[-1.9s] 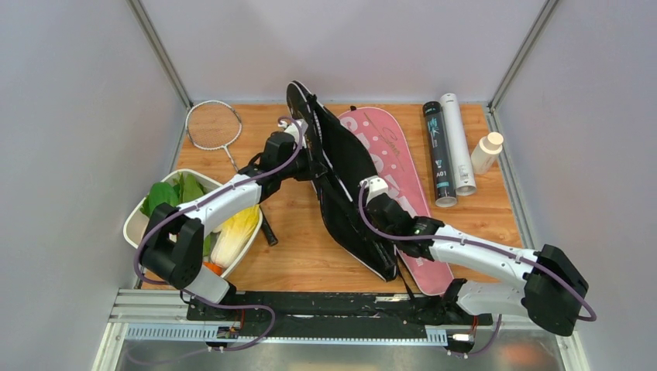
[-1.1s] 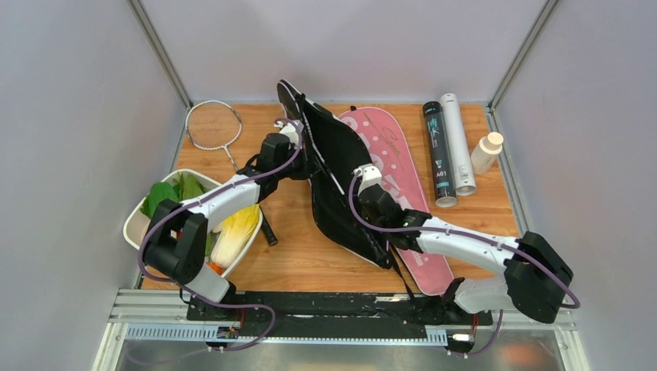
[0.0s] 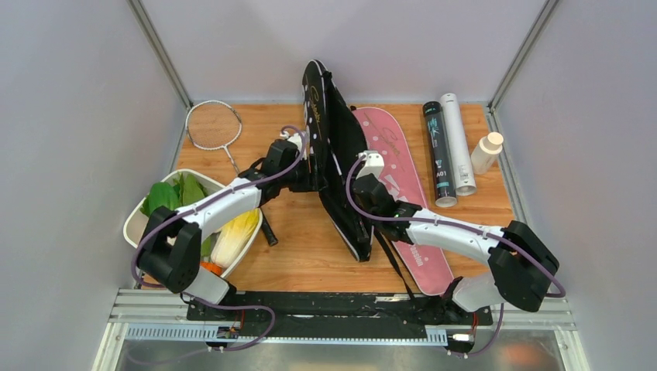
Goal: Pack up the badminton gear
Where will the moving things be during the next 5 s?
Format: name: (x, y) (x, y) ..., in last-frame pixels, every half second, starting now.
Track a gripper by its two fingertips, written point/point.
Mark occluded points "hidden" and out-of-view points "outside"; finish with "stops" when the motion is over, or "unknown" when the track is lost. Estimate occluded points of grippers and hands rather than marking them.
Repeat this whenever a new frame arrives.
black racket bag: (337, 159) (335, 158) (333, 158) (333, 158) (332, 159) (332, 159) (332, 159) (323, 156) (317, 153) (310, 156) (306, 157)
dark-handled badminton racket: (336, 164) (335, 164) (333, 164) (333, 164) (332, 164) (332, 164) (332, 164) (324, 163) (319, 163) (314, 166) (313, 167)
robot's left gripper: (312, 184)/(326, 183) (308, 170)/(323, 169) (315, 192)/(331, 192) (327, 170)/(336, 170) (327, 174)/(337, 172) (321, 174)/(331, 172) (333, 175)/(334, 175) (326, 168)/(326, 168) (319, 167)/(319, 167) (317, 173)/(317, 173) (316, 170)/(316, 170)
robot's right gripper: (343, 188)/(349, 188) (339, 190)/(345, 189) (336, 193)/(342, 193) (334, 194)/(340, 194) (334, 194)/(340, 194) (334, 194)/(340, 194) (334, 194)/(340, 194) (326, 185)/(332, 184) (322, 184)/(328, 184) stops

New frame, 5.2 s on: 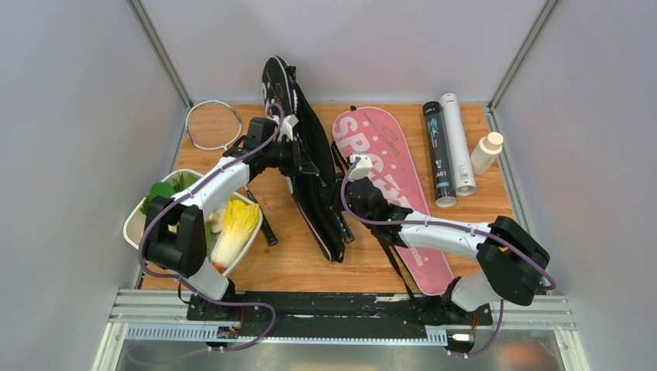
black racket bag: (305, 158) (307, 161) (306, 161) (304, 162) (297, 162) (289, 162) (285, 161) (281, 160) (277, 159) (270, 156) (267, 149)
dark-handled badminton racket: (313, 167) (319, 164) (318, 163) (317, 164) (311, 163) (304, 162) (295, 163) (285, 163) (277, 164) (272, 160) (272, 156)
robot's left gripper: (315, 171)/(317, 171) (314, 174)/(314, 174) (310, 179)/(314, 179) (309, 186)/(315, 185) (320, 186)/(320, 186) (312, 181)/(312, 181) (292, 176)/(292, 176) (276, 175)/(276, 175) (278, 182)/(278, 182) (261, 169)/(261, 169) (255, 168)/(255, 168)
robot's right gripper: (323, 188)/(329, 188) (331, 185)/(337, 184) (329, 184)/(335, 184) (327, 184)/(333, 184) (326, 186)/(331, 186) (316, 178)/(322, 178) (308, 184)/(314, 184) (299, 184)/(305, 185) (284, 190)/(290, 192) (282, 189)/(288, 191) (276, 182)/(282, 185)

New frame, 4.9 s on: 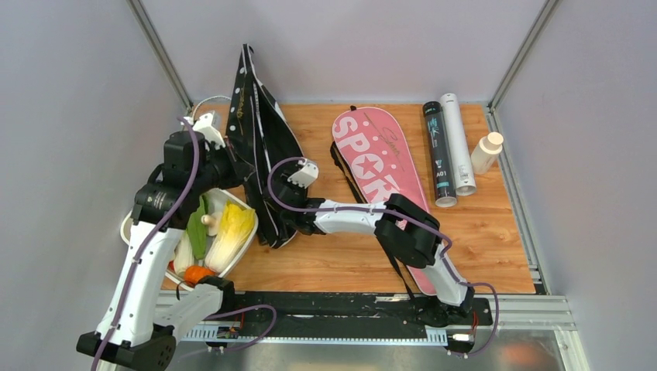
black racket bag: (263, 150) (291, 144) (287, 134) (272, 171) (279, 184) (281, 190) (289, 195) (294, 196) (294, 195) (293, 193) (285, 197)
dark-handled badminton racket: (267, 156) (303, 157) (299, 154) (287, 174) (300, 182) (302, 188) (315, 200) stops
robot's left gripper: (254, 168)/(254, 168) (281, 179)/(281, 179) (271, 200)/(271, 200) (268, 203)/(268, 203) (271, 201)/(271, 201) (288, 214)/(288, 214) (302, 225)/(310, 226) (319, 245)/(333, 249) (305, 248)/(320, 252) (307, 248)/(307, 248) (308, 242)/(308, 242)
robot's right gripper: (276, 182)/(282, 185) (318, 184)/(325, 185) (307, 179)/(314, 180) (298, 187)/(316, 185) (323, 179)/(336, 176) (326, 226)/(334, 224) (332, 238)/(337, 238) stops

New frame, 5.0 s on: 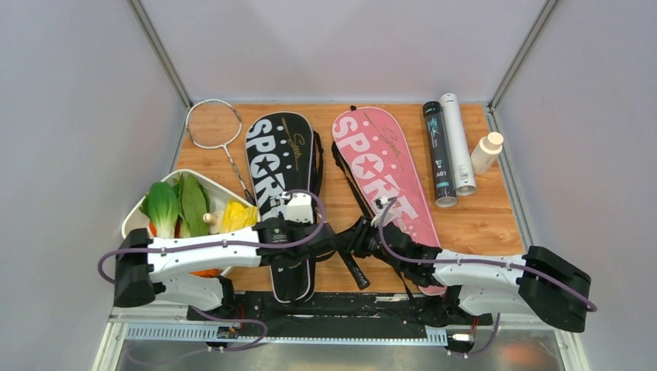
dark-handled badminton racket: (313, 204) (303, 210) (303, 212) (303, 214) (303, 214) (300, 209) (295, 208) hidden hidden hidden hidden
robot's left gripper: (308, 242)/(308, 242) (312, 250)/(312, 250) (311, 249)/(311, 249) (313, 250)/(313, 250) (312, 253)/(312, 253) (315, 257)/(315, 257) (315, 252)/(315, 252) (315, 253)/(315, 253) (313, 253)/(313, 253) (311, 253)/(311, 253) (320, 244)/(320, 244)
robot's right gripper: (332, 237)/(336, 238) (314, 247)/(321, 248) (318, 265)/(329, 262) (335, 277)/(345, 271) (334, 283)/(335, 283) (324, 263)/(326, 263) (314, 264)/(316, 264) (308, 263)/(319, 265) (324, 258)/(334, 259) (310, 267)/(312, 267) (337, 251)/(337, 251)

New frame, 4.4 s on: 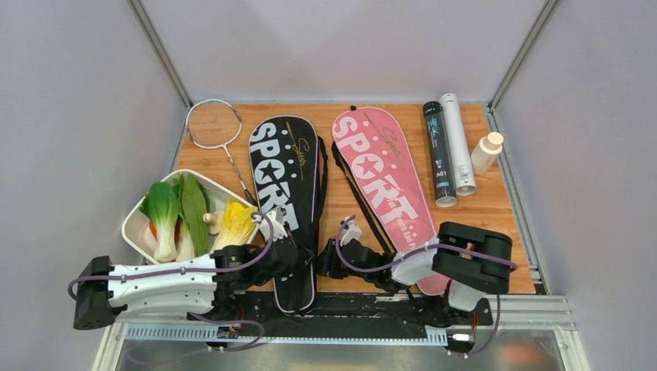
white-framed badminton racket: (232, 166) (232, 166) (232, 166) (232, 166) (232, 166) (233, 163) (236, 157) (250, 149) (319, 184) (330, 198) (342, 194)
robot's left gripper: (312, 253)/(312, 253) (316, 245)/(316, 245) (303, 209)/(324, 203) (238, 164)/(250, 159) (240, 183)/(250, 179) (241, 190)/(248, 187) (248, 185)/(248, 185) (262, 162)/(262, 162) (314, 206)/(314, 206) (325, 223)/(325, 223) (322, 223)/(333, 222)
robot's right gripper: (309, 267)/(315, 267) (335, 252)/(335, 252) (340, 252)/(349, 254) (353, 237)/(365, 237) (361, 229)/(375, 229) (366, 224)/(380, 224) (360, 221)/(375, 221) (343, 202)/(360, 203) (344, 180)/(360, 186) (328, 204)/(338, 210) (333, 210)/(333, 210)

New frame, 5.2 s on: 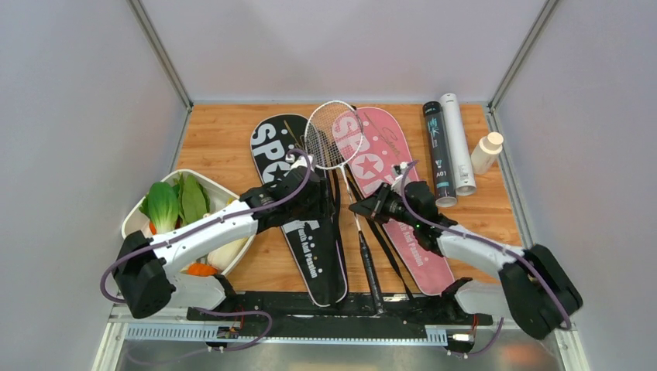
white-framed badminton racket: (348, 191) (385, 196) (392, 199) (388, 210) (379, 230) (375, 244) (365, 244) (345, 228) (326, 212) hidden hidden
robot's left gripper: (316, 212)/(334, 210) (330, 227)/(351, 229) (326, 232)/(343, 235) (323, 230)/(323, 230) (314, 220)/(314, 220) (309, 222)/(309, 222) (310, 223)/(310, 223) (316, 226)/(316, 226) (317, 229)/(317, 229) (322, 238)/(322, 238) (316, 237)/(316, 237)
robot's right gripper: (349, 207)/(349, 207) (386, 210)/(386, 210) (390, 213)/(390, 213) (386, 225)/(386, 226) (380, 246)/(380, 246) (375, 258)/(375, 258) (366, 259)/(366, 259) (350, 242)/(350, 242) (325, 226)/(325, 226) (308, 207)/(308, 207) (298, 208)/(299, 209)

